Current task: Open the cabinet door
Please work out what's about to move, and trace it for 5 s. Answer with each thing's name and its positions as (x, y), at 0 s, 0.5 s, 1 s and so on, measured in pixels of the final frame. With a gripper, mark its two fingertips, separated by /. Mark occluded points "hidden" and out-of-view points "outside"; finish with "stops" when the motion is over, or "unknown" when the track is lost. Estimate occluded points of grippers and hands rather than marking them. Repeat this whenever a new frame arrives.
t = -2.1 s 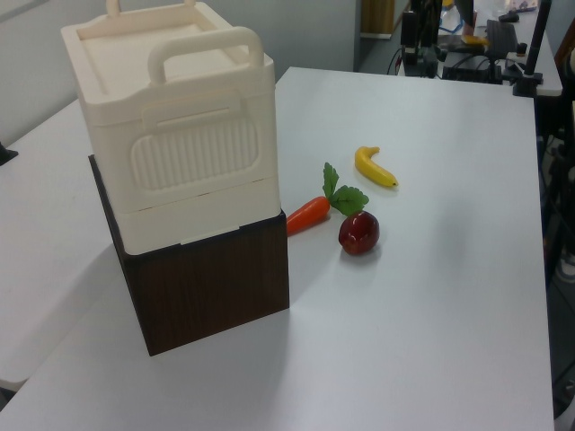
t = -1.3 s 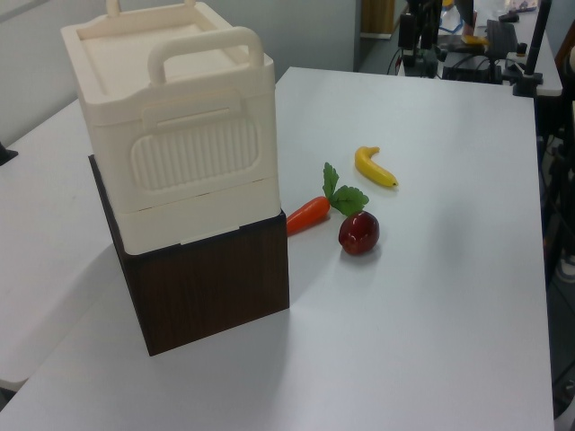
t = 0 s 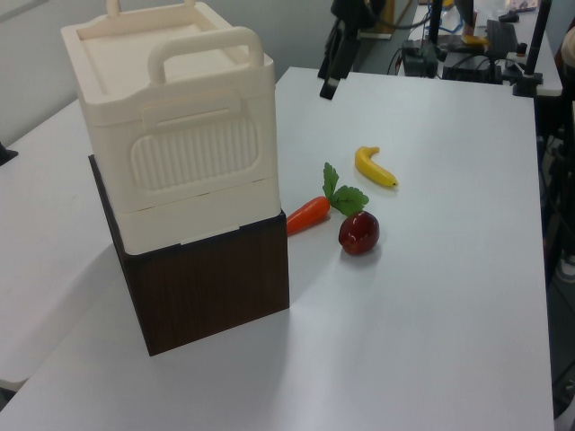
gripper: (323, 81)/(325, 98) (289, 102)/(303, 123) (275, 101)/(296, 125) (277, 113)/(288, 126) (266, 119)/(275, 131) (268, 123)/(273, 131) (278, 125)/(281, 130) (288, 117)/(292, 123) (286, 116)/(293, 129) (274, 125)/(279, 135) (274, 128)/(278, 134)

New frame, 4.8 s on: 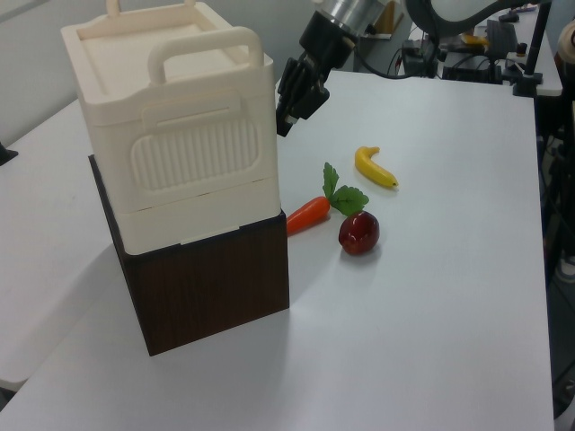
cream cabinet door: hidden hidden hidden (262, 104) (272, 99) (282, 92) (286, 89) (287, 86) (289, 82) (284, 73) (274, 63)
gripper: (274, 127)/(278, 134) (270, 125)/(273, 130) (271, 126)/(273, 129) (289, 120)/(292, 124) (325, 101)/(331, 108) (346, 43)/(359, 56) (347, 36)/(358, 47) (324, 67)/(327, 78) (320, 97)/(319, 113) (326, 77)/(320, 93) (345, 66)/(334, 81)

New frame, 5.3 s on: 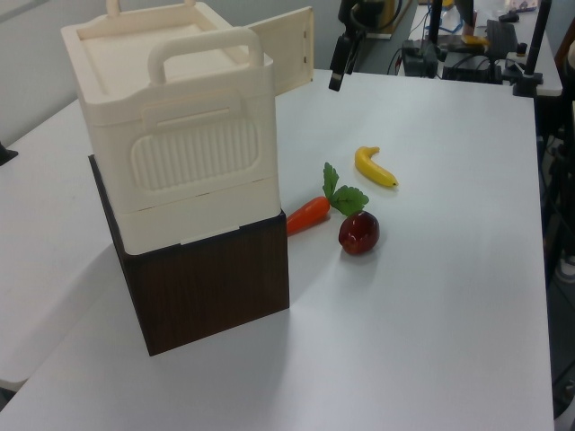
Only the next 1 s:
gripper: (347, 76)/(334, 91) (373, 94)/(361, 113) (403, 79)/(389, 97)

